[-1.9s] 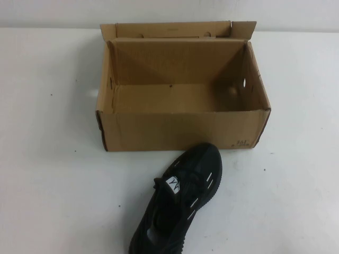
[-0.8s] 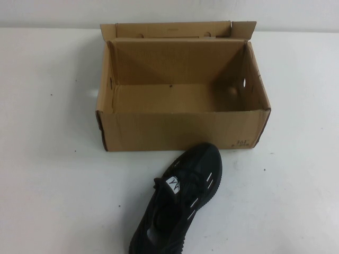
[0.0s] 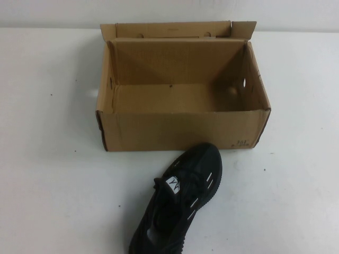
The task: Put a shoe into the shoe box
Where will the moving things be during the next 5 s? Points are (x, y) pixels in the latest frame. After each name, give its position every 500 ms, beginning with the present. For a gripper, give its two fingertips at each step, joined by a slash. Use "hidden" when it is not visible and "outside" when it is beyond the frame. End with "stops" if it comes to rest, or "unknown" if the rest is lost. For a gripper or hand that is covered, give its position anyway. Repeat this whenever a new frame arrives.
black sneaker: (176, 203) (176, 203) (176, 203) (176, 203) (176, 203) (176, 203) (176, 203) (176, 203) (171, 202) (146, 191) (118, 144)
robot's right gripper: outside outside outside outside outside (295, 148)/(295, 148) (188, 182)/(197, 172) (161, 190)/(179, 172) (177, 190)/(184, 183) (166, 165)/(168, 164) (134, 90)/(136, 88)

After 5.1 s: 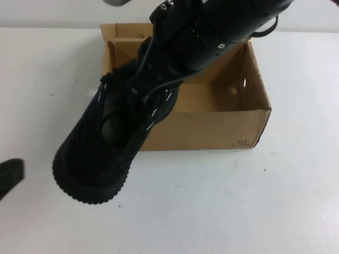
black sneaker: (113, 133) (126, 108) (126, 95) (131, 85) (136, 89) (135, 110) (135, 131) (123, 135) (120, 135) (114, 139) (109, 151)
robot's left gripper: outside/(6, 173) (21, 100)/(50, 139) (67, 80)/(92, 115) (102, 77)/(127, 104) (110, 83)/(112, 85) (108, 84)/(109, 86) (102, 129)/(103, 131) (81, 126)/(81, 128) (76, 126)/(77, 128) (71, 128)/(72, 130) (71, 135)/(72, 137)
robot's right gripper: (137, 85)/(139, 84) (143, 70)/(145, 69) (140, 52)/(142, 51) (144, 39)/(147, 39) (129, 41)/(131, 40) (110, 5)/outside outside (162, 88)/(172, 52) (138, 138)/(146, 89) (137, 147)/(148, 104) (125, 131)/(125, 128)

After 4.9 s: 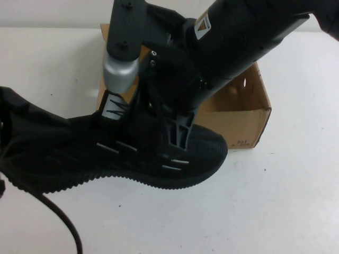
black sneaker: (110, 149) (103, 158) (177, 118) (181, 60) (179, 74) (176, 71) (176, 84) (175, 92) (174, 93) (173, 90) (173, 89)
robot's left gripper: (71, 135)/(71, 137) (67, 100)/(86, 131) (40, 78)/(73, 96) (28, 85)/(54, 94) (30, 93)/(53, 100) (32, 95)/(55, 101) (32, 95)/(55, 101) (31, 95)/(54, 103) (39, 102)/(42, 105) outside outside
robot's right gripper: (124, 132)/(125, 126) (119, 136)/(120, 133) (178, 102)/(179, 99) (185, 45)/(186, 43) (179, 59)/(180, 57) (178, 56)/(179, 55) (177, 71)/(177, 69) (171, 76)/(178, 65) (198, 3)/(200, 1) outside outside

